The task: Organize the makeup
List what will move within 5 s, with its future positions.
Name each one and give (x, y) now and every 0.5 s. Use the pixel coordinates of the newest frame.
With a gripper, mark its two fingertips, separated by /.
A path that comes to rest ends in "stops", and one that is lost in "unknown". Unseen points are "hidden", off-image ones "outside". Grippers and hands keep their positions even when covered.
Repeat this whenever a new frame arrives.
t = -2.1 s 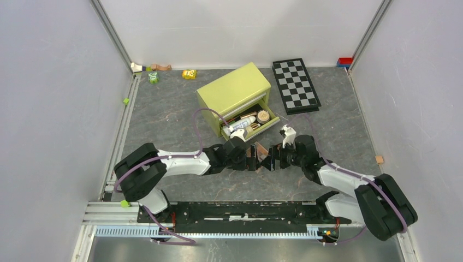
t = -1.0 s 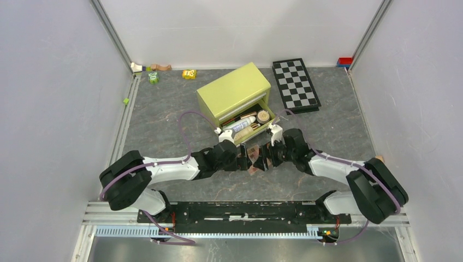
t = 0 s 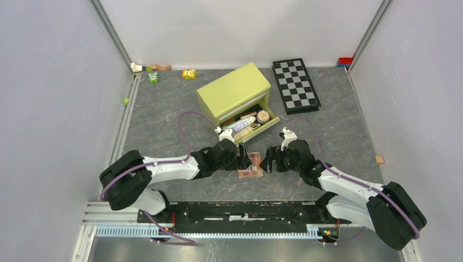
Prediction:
eyeshadow palette: (250, 165) (250, 165) (251, 165) (251, 165) (251, 164) (251, 164) (254, 164) (256, 163) (258, 160) (261, 153) (261, 144)
robot's left gripper: (236, 162)/(251, 162) (225, 154)/(242, 153) (235, 163)/(242, 163) (239, 167)/(245, 167) (239, 167)/(245, 167) (237, 167)/(244, 166) (242, 165)/(249, 165) (244, 166)/(251, 166) (246, 163)/(253, 163) (250, 154)/(257, 154) (250, 143)/(257, 144)
robot's right gripper: (260, 165)/(275, 161) (271, 159)/(288, 156) (266, 164)/(268, 164) (260, 168)/(263, 168) (260, 164)/(264, 164) (259, 158)/(264, 157) (258, 161)/(264, 160) (260, 159)/(266, 158) (262, 156)/(268, 156) (264, 151)/(270, 151) (264, 142)/(271, 142)

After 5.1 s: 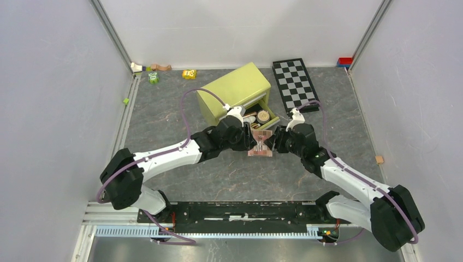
eyeshadow palette: (260, 143) (255, 132) (252, 125) stops
robot's left gripper: (249, 143)/(257, 143) (244, 133)/(252, 133) (241, 134)/(249, 133) (242, 134)/(249, 133) (243, 132)/(250, 132) (243, 131)/(251, 130) (235, 121)/(245, 119) (240, 117)/(250, 118) (214, 75)/(228, 75) (209, 67)/(223, 68) (215, 74)/(227, 77)
robot's right gripper: (264, 141)/(270, 142) (259, 131)/(266, 131) (250, 114)/(256, 114) (251, 113)/(256, 113) (256, 118)/(261, 119) (256, 117)/(261, 118) (260, 110)/(267, 111) (267, 121)/(275, 121) (269, 130)/(277, 130) (268, 133)/(276, 132) (266, 134)/(273, 134)

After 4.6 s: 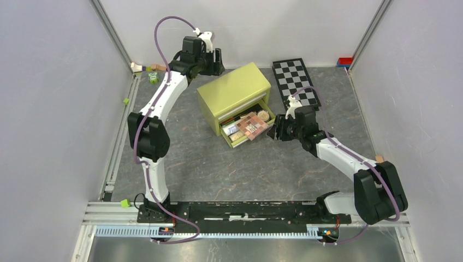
eyeshadow palette: (252, 127) (252, 126) (251, 126) (248, 124) (245, 122) (244, 122) (244, 122) (244, 122) (244, 122) (244, 122) (239, 115)
robot's left gripper: (212, 69)/(225, 70) (217, 76)/(228, 79) (220, 78)/(231, 80) stops
robot's right gripper: (268, 133)/(276, 132) (265, 134)/(272, 133) (261, 131)/(267, 130) (254, 131)/(260, 130) (256, 123)/(264, 121) (255, 120)/(263, 118) (250, 122)/(258, 120) (266, 125)/(273, 123) (263, 140)/(270, 141) (255, 136)/(261, 138) (250, 126)/(256, 128)

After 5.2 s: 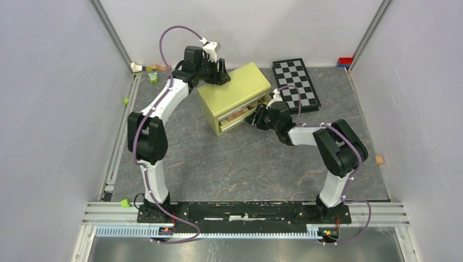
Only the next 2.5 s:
robot's left gripper: (221, 78)/(231, 80) (221, 78)/(231, 80) (219, 77)/(230, 80) (194, 78)/(210, 76) (173, 112)/(193, 105) (158, 122)/(179, 115)
robot's right gripper: (246, 119)/(252, 121) (241, 112)/(246, 114) (248, 116)/(254, 116) (260, 134)/(272, 132) (286, 135)/(307, 133) (288, 124)/(309, 124)

